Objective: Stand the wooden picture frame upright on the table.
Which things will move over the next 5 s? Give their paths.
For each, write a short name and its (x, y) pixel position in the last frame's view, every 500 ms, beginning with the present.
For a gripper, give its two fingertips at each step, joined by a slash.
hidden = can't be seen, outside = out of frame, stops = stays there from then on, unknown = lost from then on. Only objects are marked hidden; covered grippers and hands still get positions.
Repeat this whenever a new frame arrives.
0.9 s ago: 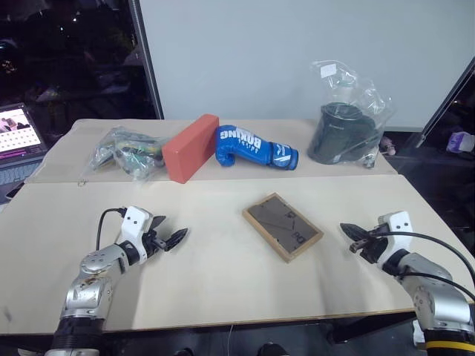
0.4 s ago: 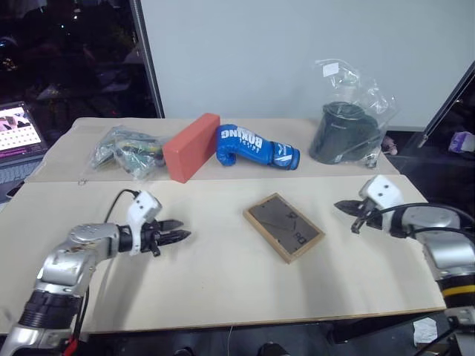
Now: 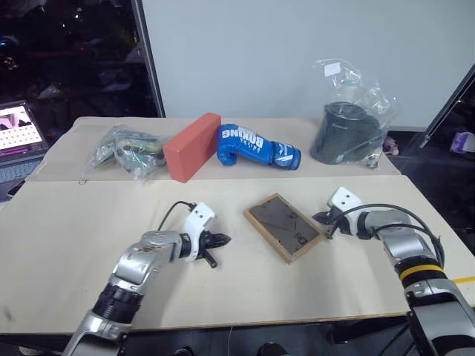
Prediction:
wooden picture frame: (284, 227) (250, 237) (250, 237) (255, 237) (252, 237) (245, 236) (243, 234) (246, 229) (250, 226) (250, 225) (251, 223)
left gripper: (231, 239)/(226, 237) (220, 240)/(218, 237) (203, 236)/(200, 233) (242, 245)/(235, 245) (255, 252)/(248, 253) (246, 253)/(240, 255) (242, 254)/(236, 256) (244, 251)/(238, 252) (246, 246)/(239, 248) (244, 243)/(237, 246) (247, 238)/(238, 243)
right gripper: (312, 217)/(315, 215) (277, 247)/(278, 244) (301, 234)/(304, 232) (288, 239)/(290, 236) (279, 244)/(280, 241) (270, 224)/(274, 217) (255, 214)/(261, 198) (241, 238)/(253, 210) (256, 252)/(262, 223) (292, 252)/(293, 233) (293, 217)/(292, 220)

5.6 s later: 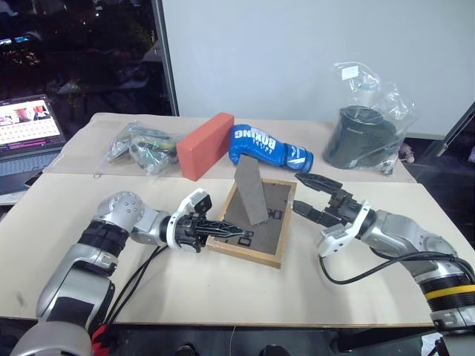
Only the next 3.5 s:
wooden picture frame: (253, 220) (258, 220) (260, 225) (274, 181) (278, 173) (273, 191) (272, 203) (272, 203)
left gripper: (249, 233)/(239, 239) (250, 233)/(240, 238) (246, 253)/(235, 257) (209, 208)/(199, 195) (209, 205)/(195, 187) (212, 211)/(195, 193) (211, 220)/(192, 202) (194, 235)/(175, 217)
right gripper: (295, 175)/(289, 204) (286, 189)/(286, 203) (282, 194)/(284, 207) (279, 205)/(283, 199) (274, 210)/(280, 204) (268, 226)/(274, 221) (271, 245)/(281, 238) (312, 266)/(320, 254)

